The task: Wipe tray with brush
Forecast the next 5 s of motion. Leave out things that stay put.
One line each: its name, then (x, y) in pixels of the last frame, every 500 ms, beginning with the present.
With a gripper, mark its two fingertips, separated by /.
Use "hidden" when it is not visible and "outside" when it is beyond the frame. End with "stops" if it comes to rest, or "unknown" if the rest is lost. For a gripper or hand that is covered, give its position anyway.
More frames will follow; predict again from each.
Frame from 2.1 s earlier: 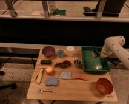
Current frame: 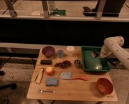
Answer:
black-handled brush: (104, 58) (104, 61) (100, 59) (96, 58) (93, 58) (91, 56) (91, 54) (92, 55) (93, 57) (94, 58) (95, 60)
robot's right gripper: (101, 54)/(101, 54) (101, 56)/(101, 56) (98, 56)/(98, 56) (93, 55)/(93, 54) (90, 56)/(90, 55) (88, 53)/(88, 52) (91, 50)/(91, 50) (91, 52)/(91, 52) (91, 54)/(91, 53) (93, 55)/(93, 54) (94, 57)/(94, 56)

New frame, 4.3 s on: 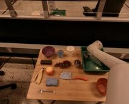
black-handled brush: (94, 58) (95, 59) (96, 60) (95, 61) (96, 62) (97, 62) (98, 63) (100, 63) (101, 64) (102, 65) (103, 64)
robot's right gripper: (92, 55)/(92, 54) (94, 56)/(94, 56) (93, 57)/(93, 57) (93, 58)/(93, 57) (93, 59)/(93, 58) (95, 59)/(95, 59) (96, 59)/(96, 58) (98, 59)/(97, 59) (99, 60)/(99, 59) (100, 61)/(100, 60) (102, 60)/(102, 60)

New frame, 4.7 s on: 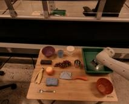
black-handled brush: (102, 66) (104, 62) (105, 59) (105, 56) (101, 55) (97, 55) (93, 55) (93, 56) (95, 58) (98, 62) (99, 65)
robot's right gripper: (100, 61)/(100, 60) (103, 59)/(103, 58) (104, 56)/(104, 55) (104, 52)/(104, 51) (99, 50)/(99, 49) (93, 50)/(93, 49) (90, 51)/(90, 50) (91, 52)/(91, 52) (93, 54)/(93, 53) (96, 59)/(96, 58) (97, 62)/(97, 61)

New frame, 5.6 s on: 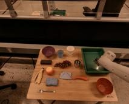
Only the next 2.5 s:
black-handled brush: (104, 64) (105, 63) (101, 58) (98, 54) (94, 54) (92, 54)
robot's right gripper: (104, 59)/(104, 59) (107, 58)/(107, 57) (103, 54)/(103, 53) (100, 50)/(100, 49) (96, 48)/(96, 47) (94, 49)/(94, 49)

